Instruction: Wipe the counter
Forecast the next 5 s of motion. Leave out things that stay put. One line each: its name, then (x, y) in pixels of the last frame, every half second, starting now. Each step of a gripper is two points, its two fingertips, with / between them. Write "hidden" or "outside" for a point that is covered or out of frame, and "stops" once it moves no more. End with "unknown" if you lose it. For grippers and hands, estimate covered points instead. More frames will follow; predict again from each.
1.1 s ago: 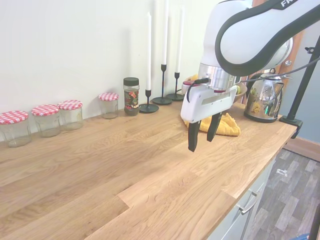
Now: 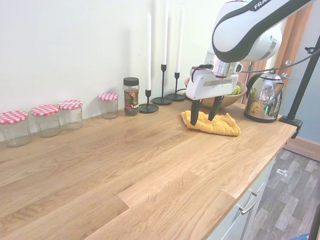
robot gripper: (194, 125)/(210, 120) (198, 113)/(214, 110) (197, 112)/(212, 109) (197, 114)/(211, 111) (196, 119)/(210, 116) (197, 119)/(210, 116) (199, 119)/(210, 116) (201, 118)/(210, 115) (204, 118)/(210, 115) (201, 119)/(207, 116) (196, 121)/(202, 118)

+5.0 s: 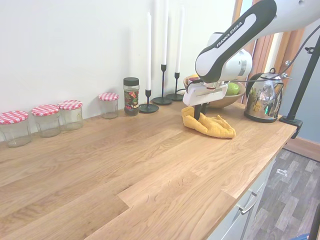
yellow cloth: (207, 125) (194, 130) (173, 139) (151, 153) (137, 163) (136, 165) (147, 158) (170, 145) (193, 132) (207, 125) (207, 125)
robot gripper: (196, 121)/(202, 118) (182, 126)/(187, 123) (160, 135)/(166, 131) (136, 148)/(143, 143) (120, 159)/(127, 153) (118, 160)/(126, 154) (131, 153)/(139, 147) (156, 141)/(163, 136) (181, 129)/(187, 125) (196, 122)/(203, 119) (196, 122)/(204, 119)

